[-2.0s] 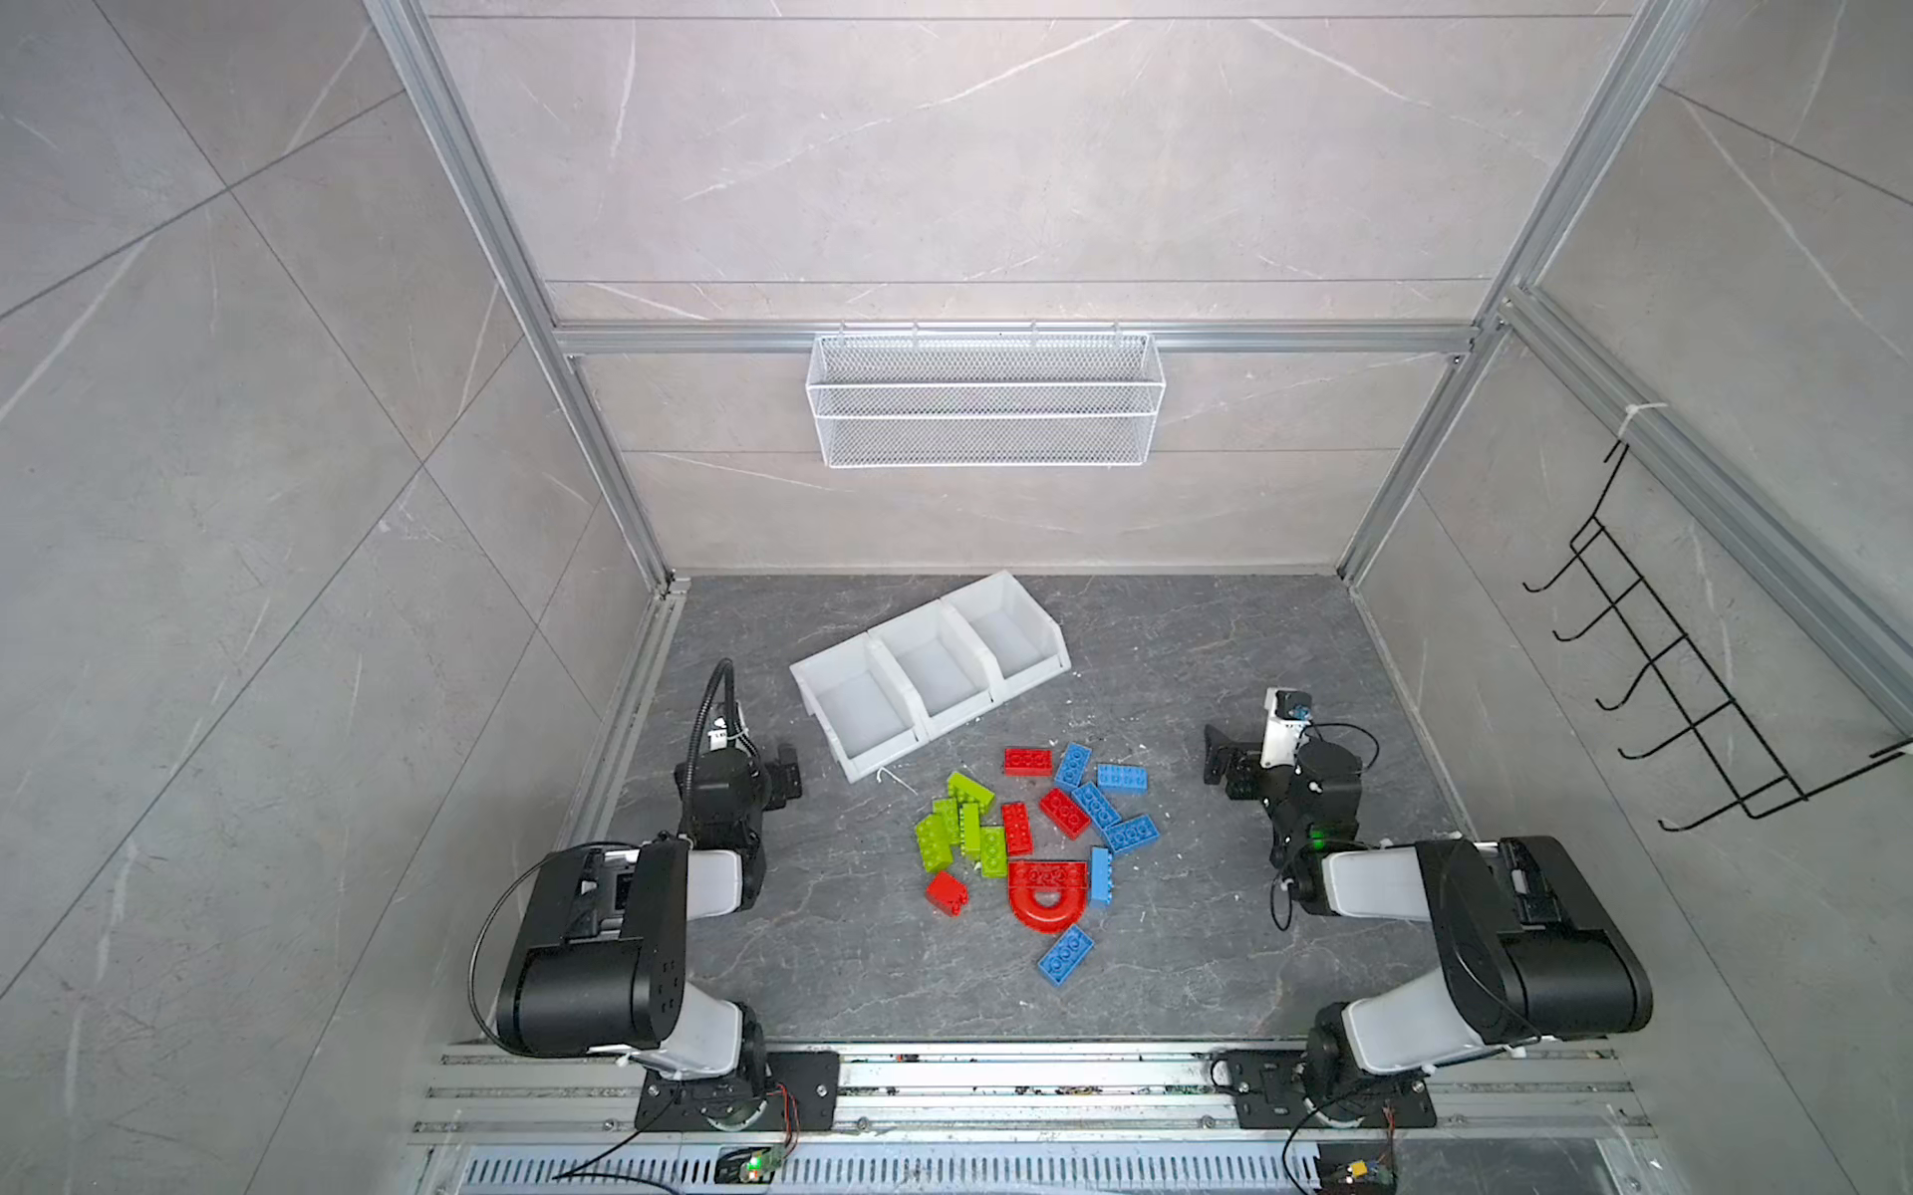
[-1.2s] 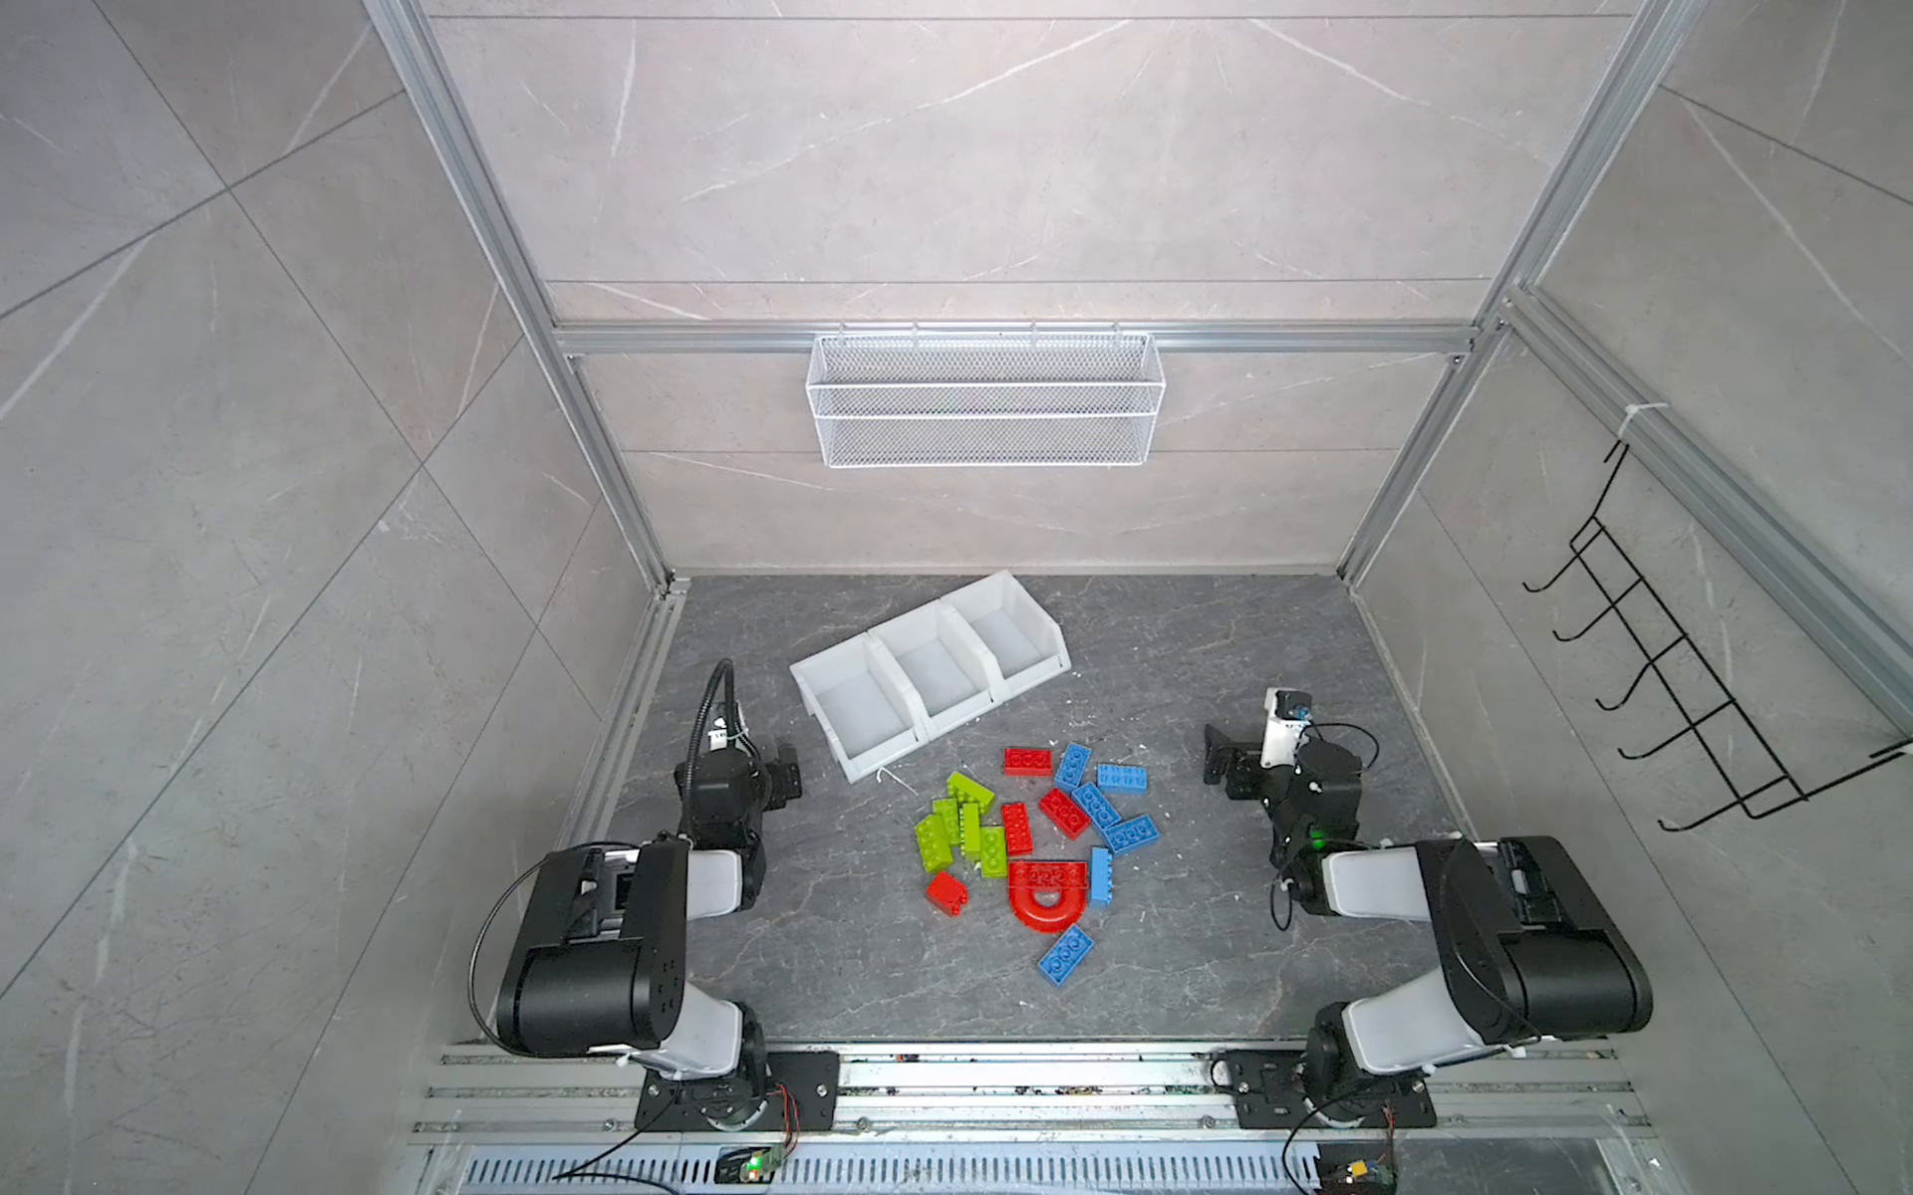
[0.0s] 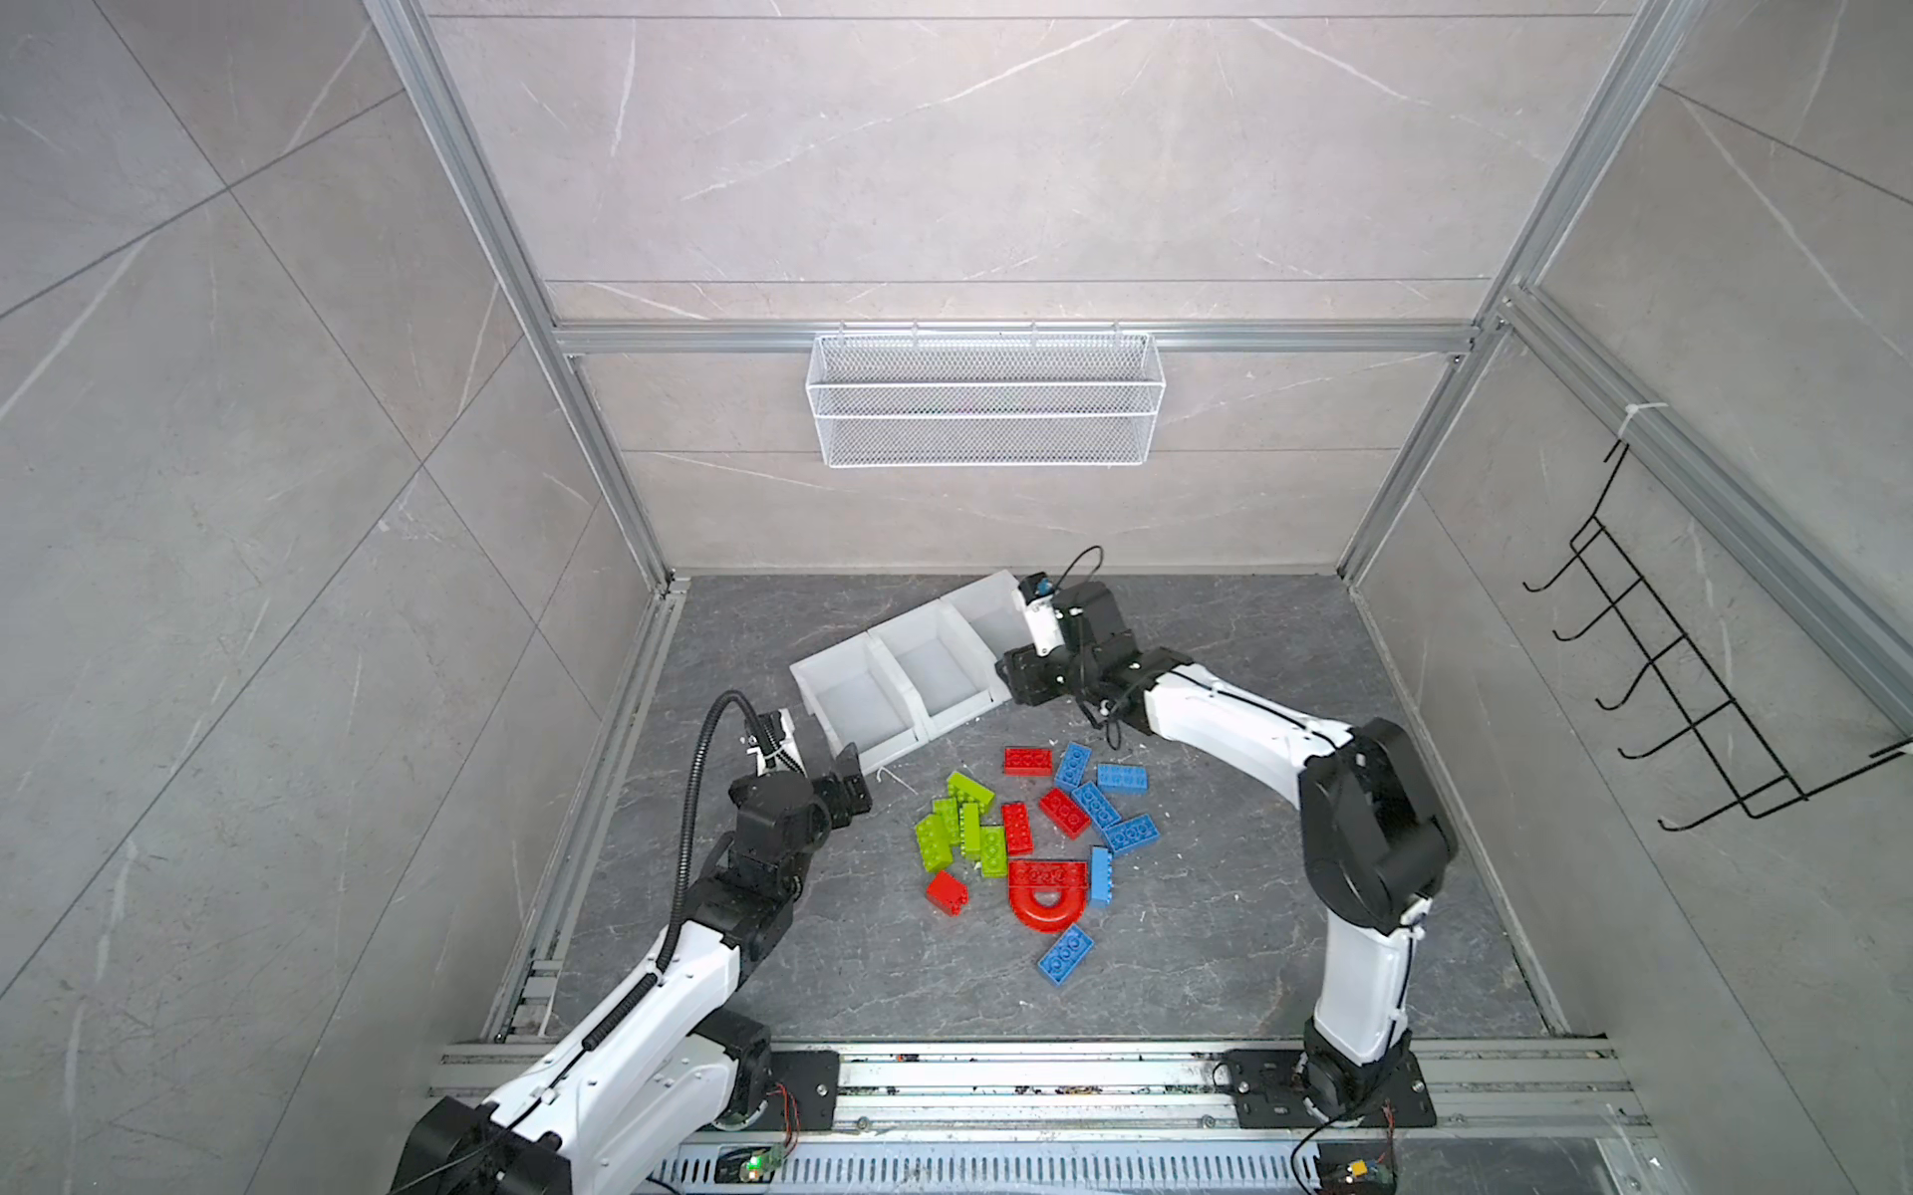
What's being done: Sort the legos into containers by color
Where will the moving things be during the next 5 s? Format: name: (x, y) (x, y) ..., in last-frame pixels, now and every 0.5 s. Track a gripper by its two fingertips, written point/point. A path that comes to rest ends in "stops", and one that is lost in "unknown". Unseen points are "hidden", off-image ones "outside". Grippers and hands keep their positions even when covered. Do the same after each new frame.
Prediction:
white three-compartment tray: (930, 675) (930, 675) (930, 675) (927, 673) (975, 690) (1014, 685) stops
green lego brick: (933, 842) (933, 842) (933, 842) (933, 842) (933, 842) (904, 851) stops
robot's right gripper: (998, 668)/(1035, 654) (949, 652)/(986, 635) (944, 644)/(974, 629) (965, 663)/(978, 656) (1006, 686)/(1020, 682) (1051, 686)/(1066, 684) (1048, 682)/(1076, 679) (1067, 664)/(1109, 661) (1113, 766)/(1164, 767) (1098, 768)/(1149, 769) (1095, 762)/(1146, 762)

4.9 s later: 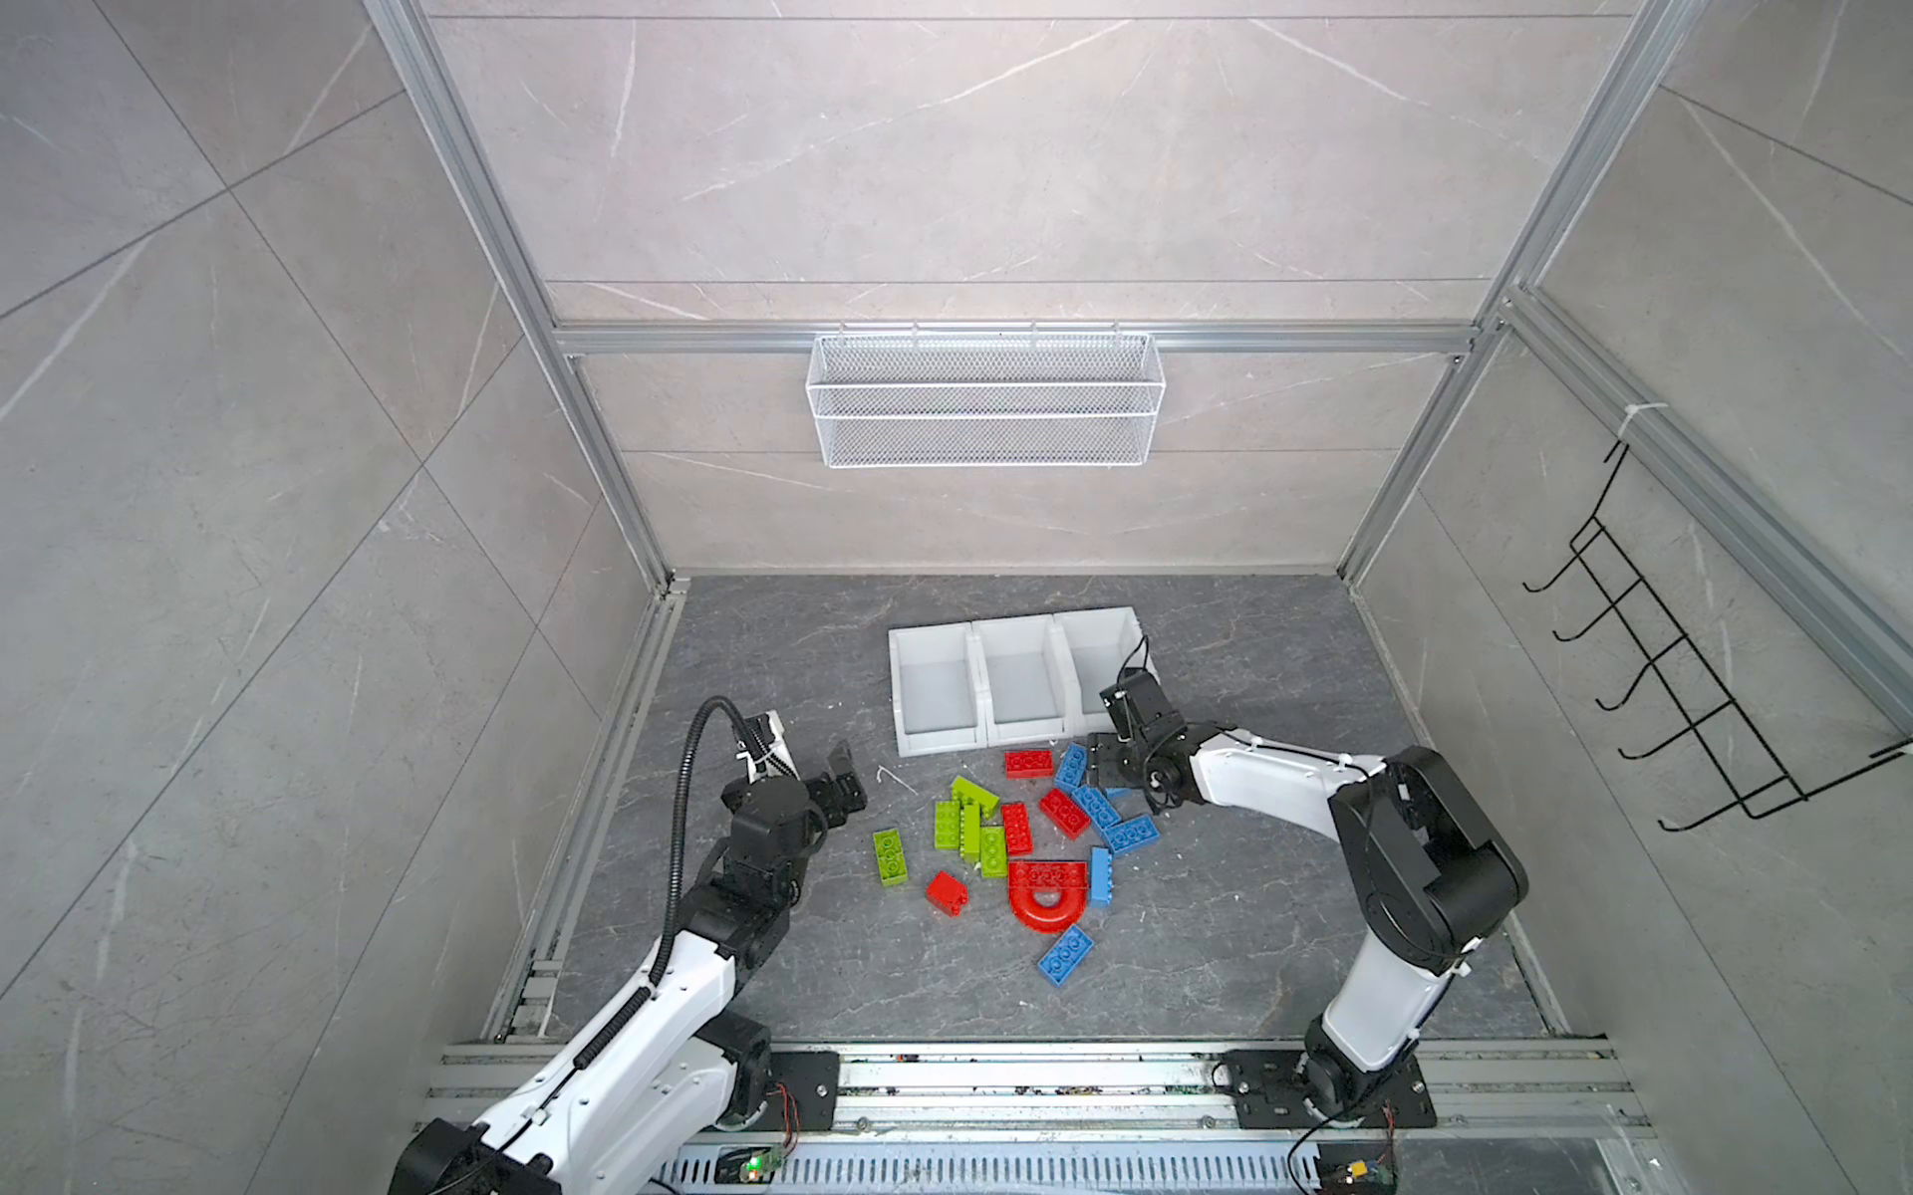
blue lego brick: hidden (1121, 777) (1121, 780) (1124, 789) (1127, 792) (1124, 792) (1119, 789) (1125, 767) (1125, 718) (1115, 696) (1103, 687)
robot's right gripper: (1093, 759)/(1145, 760) (1105, 767)/(1157, 766) (1104, 768)/(1151, 767) (1113, 768)/(1151, 767) (1104, 771)/(1162, 770) (1107, 779)/(1155, 782) (1099, 768)/(1135, 770) (1114, 765)/(1137, 766) (1110, 685)/(1133, 685) (1100, 667)/(1122, 667) (1086, 657)/(1107, 658)

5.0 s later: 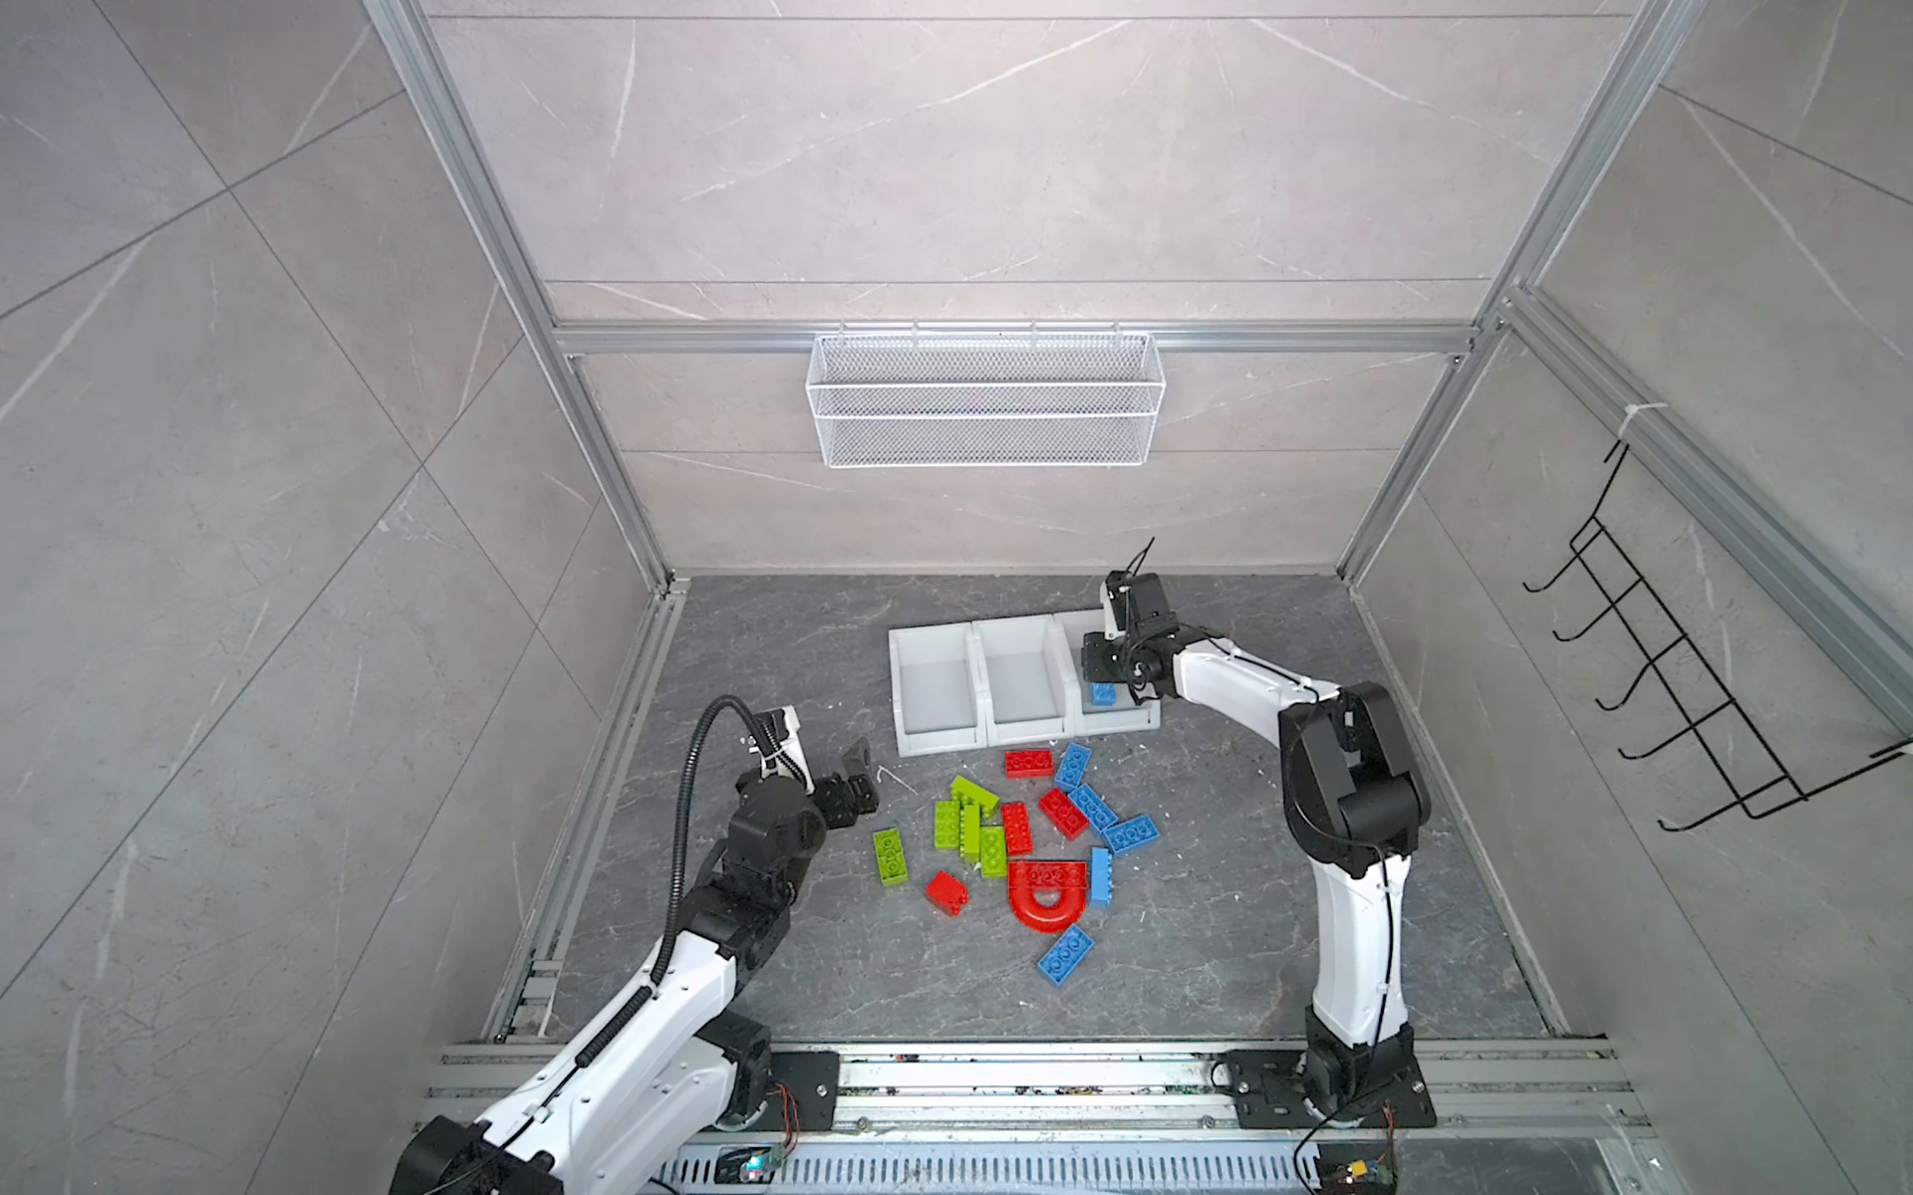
blue lego brick: (1100, 875) (1100, 875) hidden hidden hidden hidden hidden (1115, 753) (1101, 676) (1089, 666) (1085, 660)
robot's right gripper: (1086, 657)/(1107, 658) (1093, 656)/(1131, 656) (1094, 823)/(1135, 816) (1081, 880)/(1122, 873) (1091, 891)/(1121, 887) (1097, 888)/(1117, 885) (1106, 872)/(1125, 869) (1113, 765)/(1131, 765) (1103, 686)/(1118, 687) (1085, 672)/(1103, 672) (1092, 666)/(1120, 666)

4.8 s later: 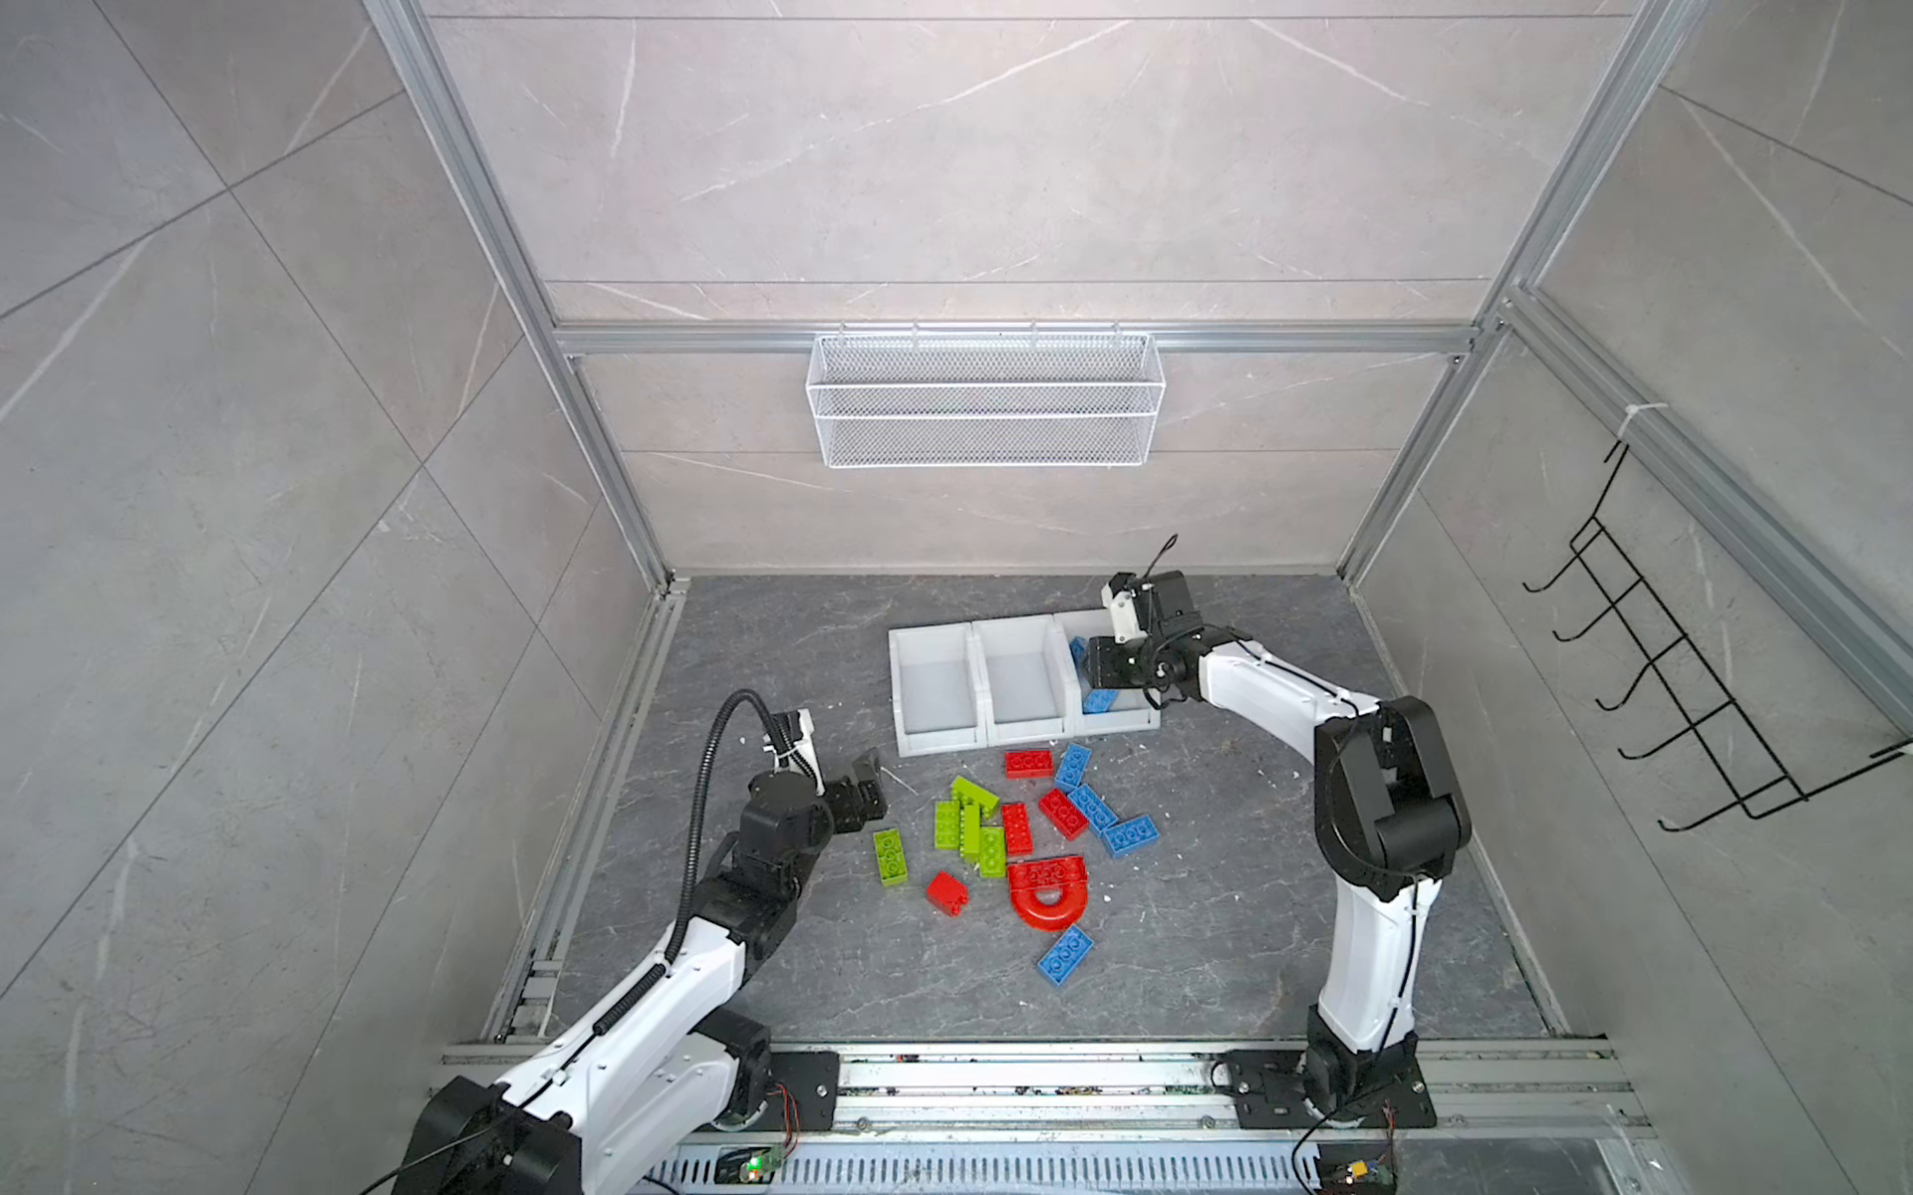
robot's right gripper: (1081, 665)/(1108, 665) (1095, 724)/(1133, 719) (1050, 960)/(1099, 912) (1043, 976)/(1097, 918) (1043, 981)/(1094, 928) (1038, 969)/(1081, 929) (1045, 978)/(1091, 936) (1051, 971)/(1094, 940) (1062, 888)/(1109, 871) (1075, 736)/(1121, 729) (1072, 682)/(1115, 679)

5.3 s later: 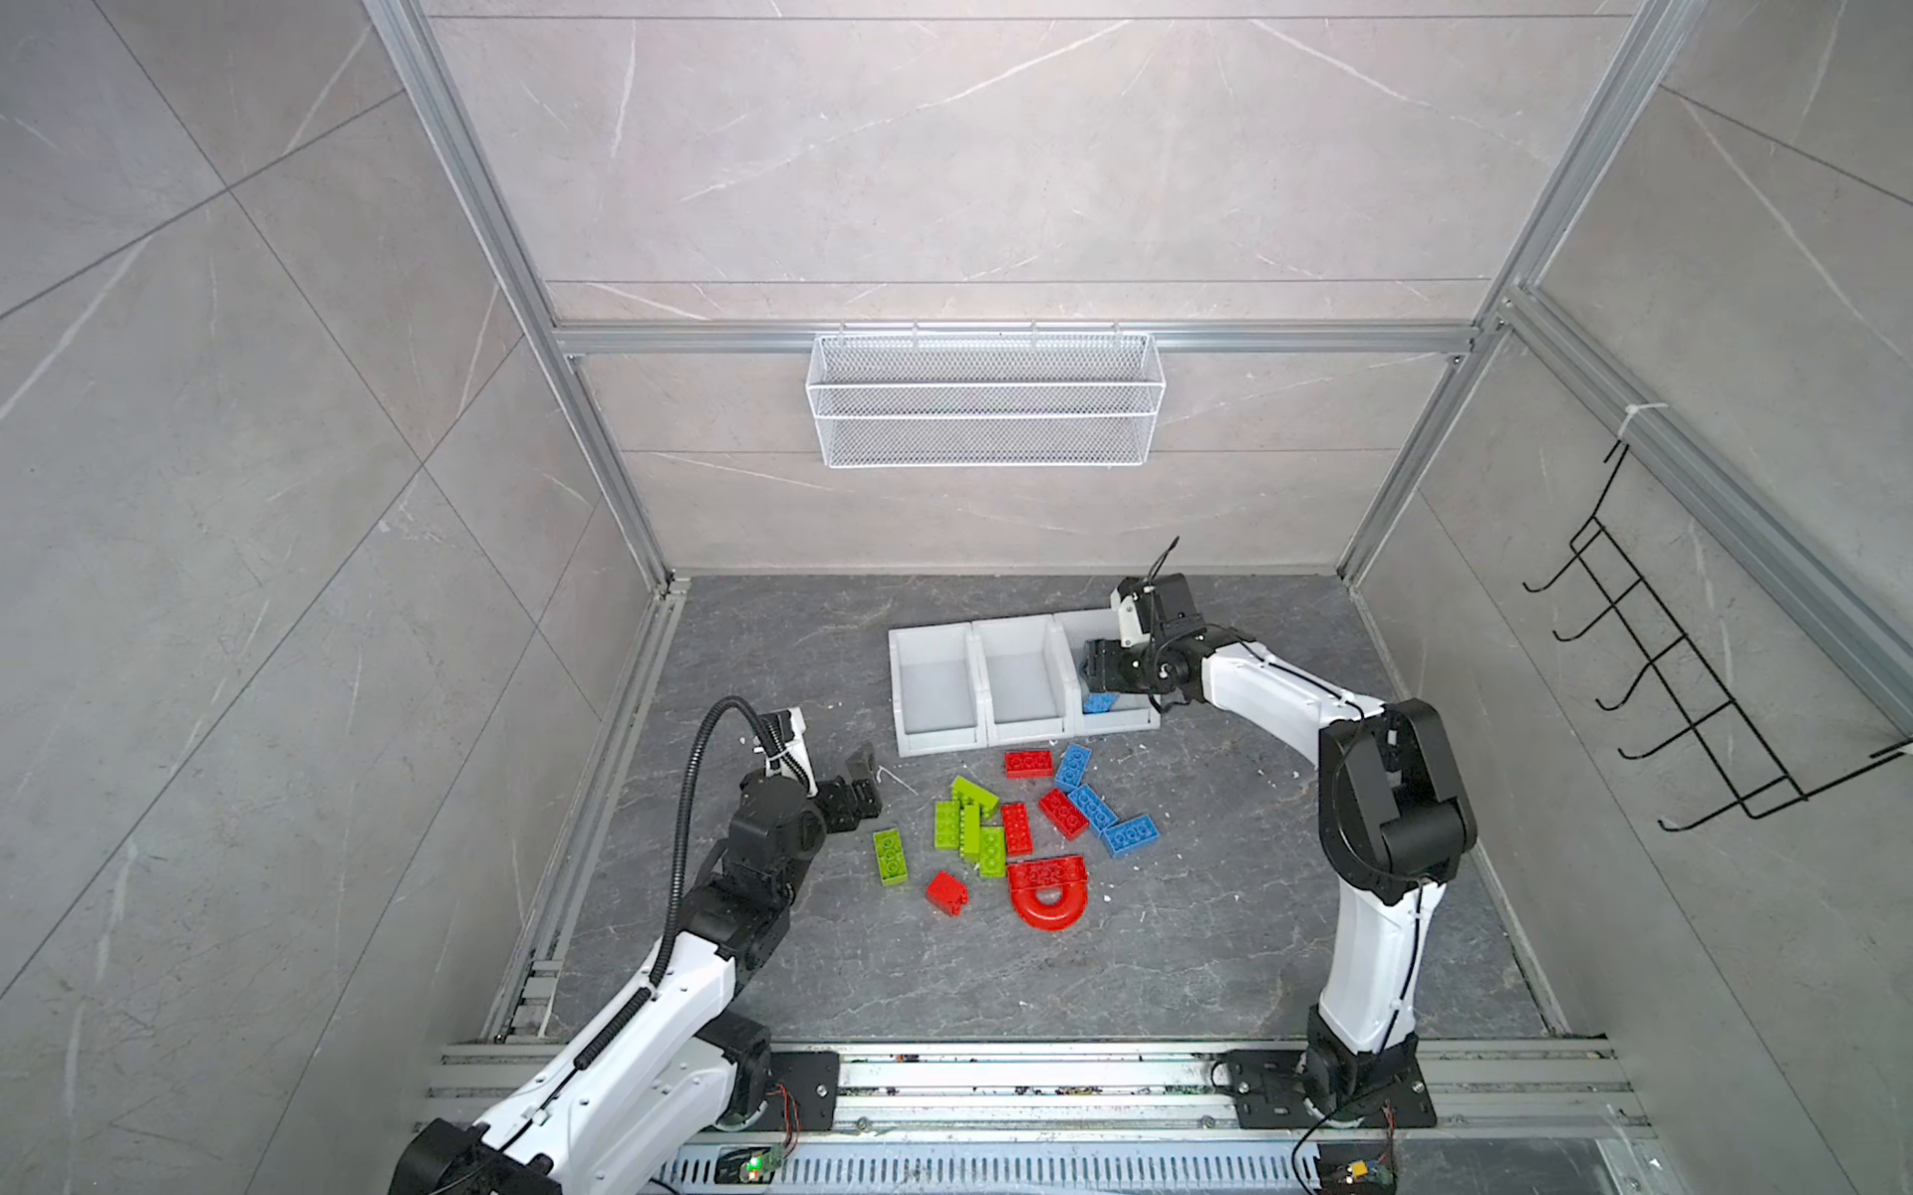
blue lego brick: (1130, 834) (1130, 834) (1130, 834) (1130, 834) hidden hidden hidden hidden (1125, 753) (1107, 673) (1096, 653)
robot's right gripper: (1082, 670)/(1123, 671) (1073, 655)/(1121, 656) (1091, 702)/(1131, 698) (1102, 823)/(1152, 812) (1105, 838)/(1165, 821) (1104, 847)/(1159, 829) (1117, 852)/(1161, 838) (1120, 835)/(1165, 822) (1104, 762)/(1147, 754) (1083, 668)/(1125, 661) (1078, 657)/(1117, 654)

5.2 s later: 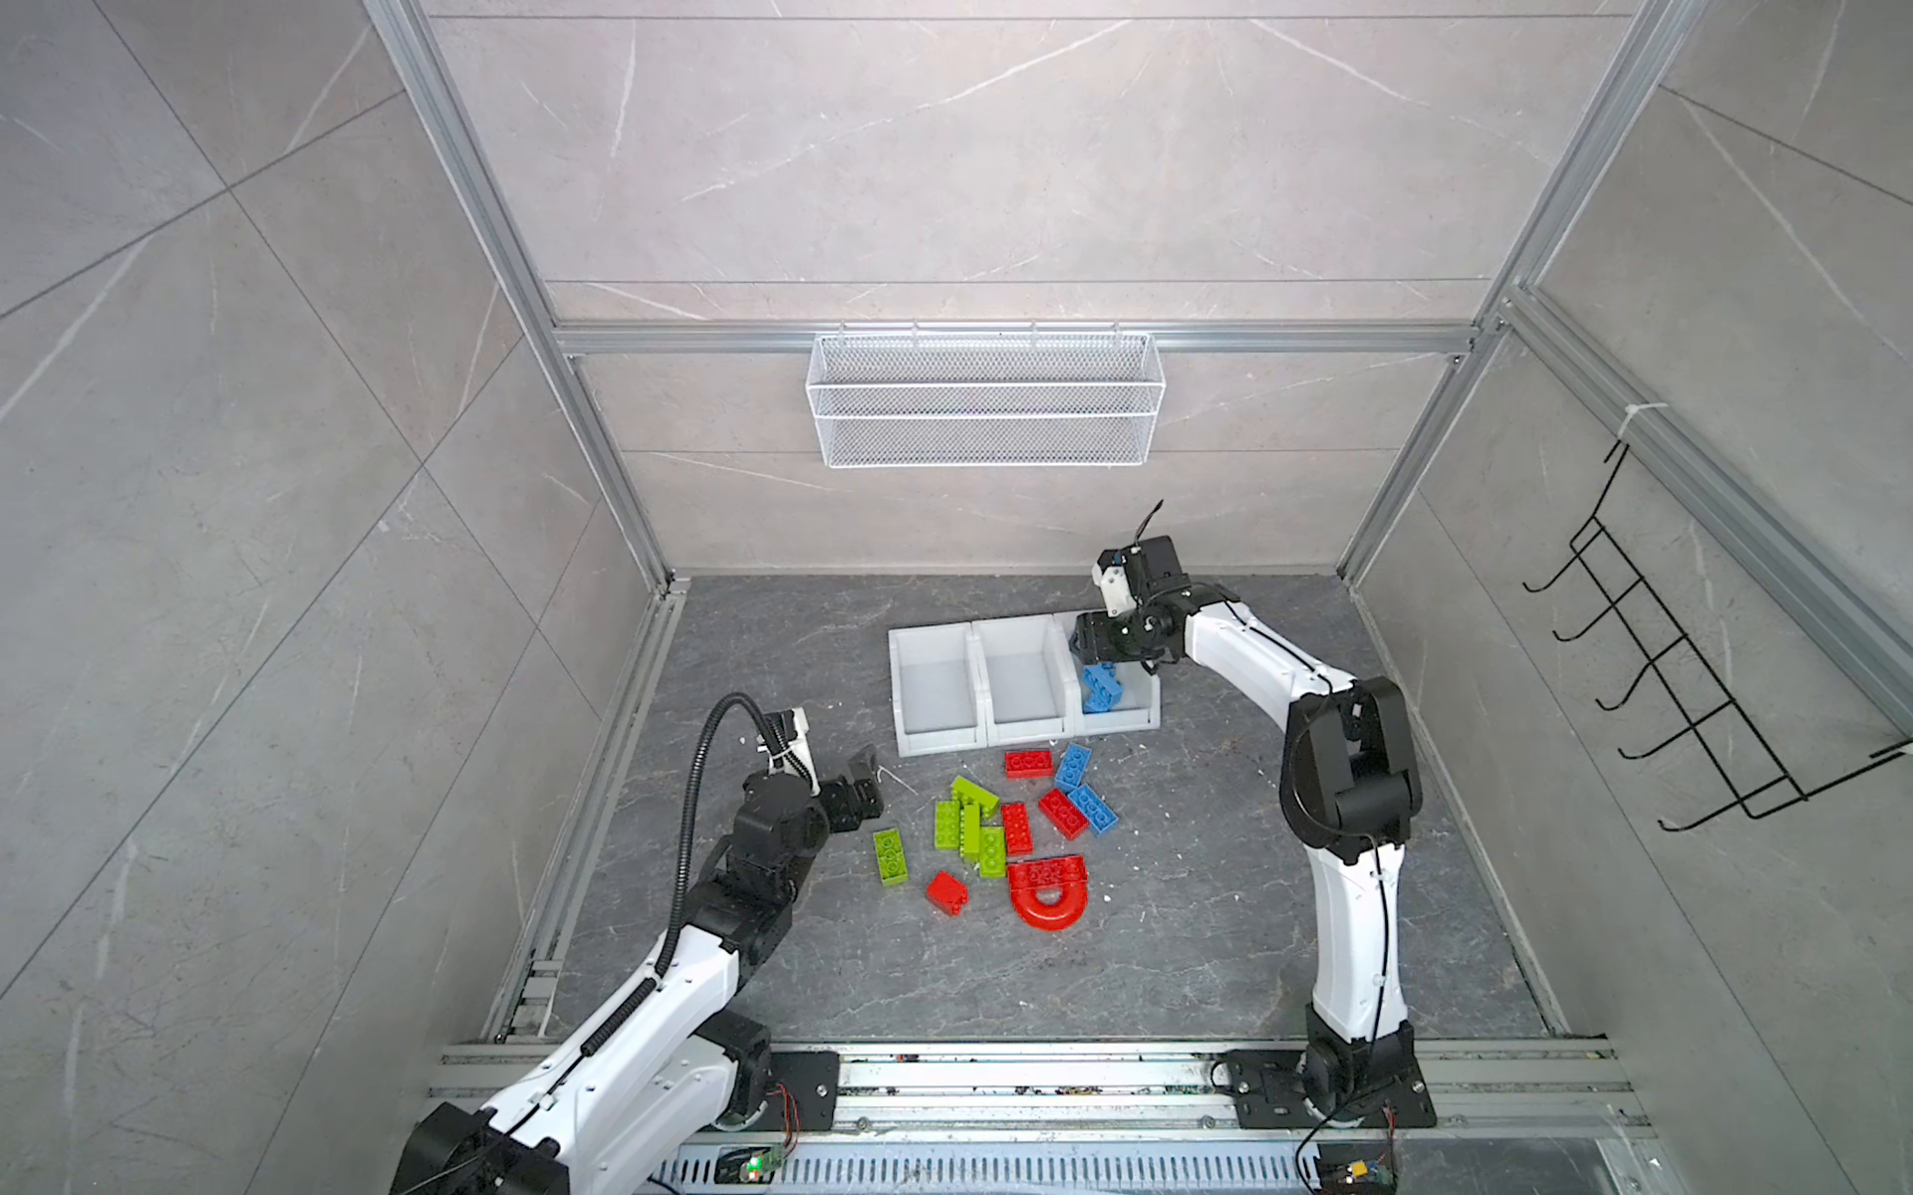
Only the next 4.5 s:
blue lego brick: (1094, 804) (1094, 804) (1094, 804) (1094, 804) (1094, 804) hidden hidden (1097, 801) (1106, 737) (1111, 668)
robot's right gripper: (1074, 646)/(1112, 644) (1071, 647)/(1120, 645) (1100, 750)/(1131, 746) (1105, 842)/(1137, 833) (1098, 847)/(1135, 837) (1080, 825)/(1117, 814) (1083, 822)/(1113, 812) (1092, 829)/(1116, 821) (1110, 801)/(1133, 795) (1098, 674)/(1120, 671)

